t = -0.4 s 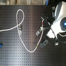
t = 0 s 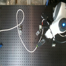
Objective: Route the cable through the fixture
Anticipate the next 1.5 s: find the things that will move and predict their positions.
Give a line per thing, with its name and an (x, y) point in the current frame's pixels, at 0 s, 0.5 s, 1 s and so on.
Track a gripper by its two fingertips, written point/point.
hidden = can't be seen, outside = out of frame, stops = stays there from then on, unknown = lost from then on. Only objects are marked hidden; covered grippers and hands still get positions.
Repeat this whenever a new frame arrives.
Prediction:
robot's right gripper: (50, 29)/(51, 28) (49, 30)/(50, 29) (52, 28)/(52, 28) (53, 27)/(53, 27)

